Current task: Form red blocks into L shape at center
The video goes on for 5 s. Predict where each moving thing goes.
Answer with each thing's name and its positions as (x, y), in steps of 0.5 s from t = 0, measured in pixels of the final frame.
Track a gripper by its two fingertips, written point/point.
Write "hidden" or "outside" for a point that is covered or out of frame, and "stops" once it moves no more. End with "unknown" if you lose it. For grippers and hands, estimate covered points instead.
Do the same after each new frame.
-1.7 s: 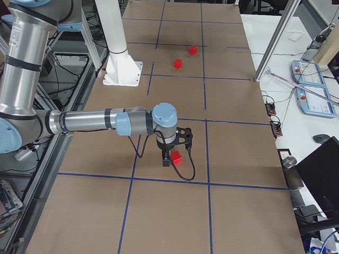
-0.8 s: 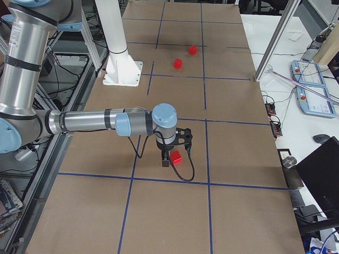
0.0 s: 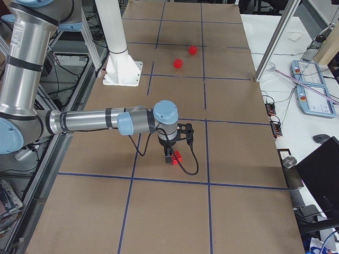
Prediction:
red block: (176, 157) (176, 157) (176, 157) (176, 157) (175, 158) (177, 151) (178, 144) (178, 130) (177, 104) (175, 78) (174, 74)
robot's right gripper: (168, 142)/(169, 159) (169, 141)/(172, 157) (172, 144)/(178, 158) (171, 148)/(177, 162) (170, 151)/(176, 164) (171, 151)/(177, 163) (174, 150)/(178, 157) (178, 125)/(181, 132) (177, 88)/(178, 94) (176, 73)/(175, 79) (174, 69)/(174, 74)

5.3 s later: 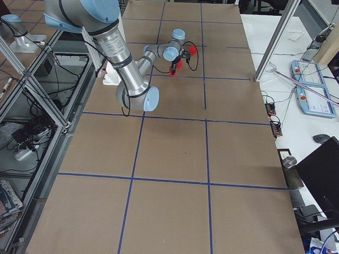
robot's left gripper: outside outside outside outside outside outside (190, 7)/(186, 10) (187, 26)/(183, 28) (177, 48)/(173, 52) (179, 57)/(174, 62) (180, 57)/(174, 63)
robot's right gripper: (173, 69)/(172, 74) (172, 71)/(171, 75) (171, 71)/(171, 76) (172, 71)/(171, 76) (172, 69)/(171, 77) (177, 63)/(176, 72) (179, 66)/(177, 76) (179, 71)/(176, 82) (177, 73)/(175, 84) stops

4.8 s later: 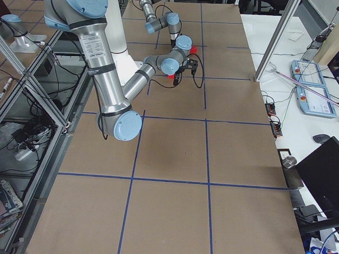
robot's left gripper: (180, 57)/(175, 63) (179, 59)/(174, 65) (178, 61)/(175, 65) (182, 61)/(179, 65) (183, 65)/(182, 69) (180, 68)/(180, 72) (177, 69)/(177, 74) stops
robot's right gripper: (177, 73)/(175, 85) (177, 74)/(175, 85) (177, 74)/(175, 85) (177, 74)/(175, 85) (177, 79)/(174, 90) (178, 82)/(174, 93) stops

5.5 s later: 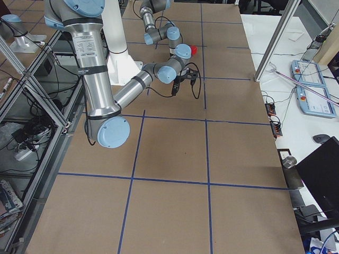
robot's left gripper: (177, 71)/(176, 75) (176, 69)/(176, 75) (180, 62)/(179, 69) (192, 47)/(189, 53) (197, 40)/(193, 46) (196, 42)/(192, 48) (195, 44)/(192, 49) (195, 45)/(191, 51) (193, 47)/(189, 53) stops

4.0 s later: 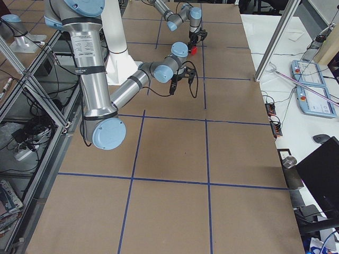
robot's left gripper: (193, 47)/(189, 53) (192, 49)/(189, 53) (193, 48)/(191, 51) (187, 53)/(189, 57) (176, 61)/(180, 63) (173, 63)/(179, 65) (174, 64)/(180, 64) (173, 65)/(179, 65) (173, 66)/(179, 66) stops

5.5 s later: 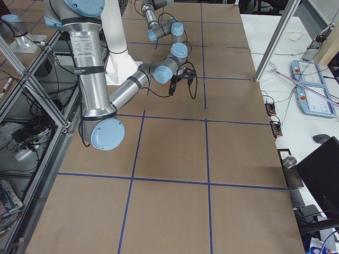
robot's left gripper: (174, 68)/(180, 68) (174, 68)/(181, 68) (174, 68)/(180, 68) (173, 69)/(180, 69) (173, 69)/(180, 69) (173, 69)/(180, 69) (170, 68)/(181, 68) (171, 60)/(183, 62) (174, 46)/(184, 49) (181, 30)/(185, 34) (189, 16)/(190, 21)
robot's right gripper: (175, 83)/(171, 94) (175, 83)/(171, 94) (175, 83)/(171, 95) (175, 83)/(171, 95) (175, 83)/(171, 95) (175, 83)/(171, 95) (175, 83)/(171, 95) (178, 83)/(174, 95) (182, 89)/(178, 101) (182, 104)/(179, 117) (185, 115)/(181, 129)

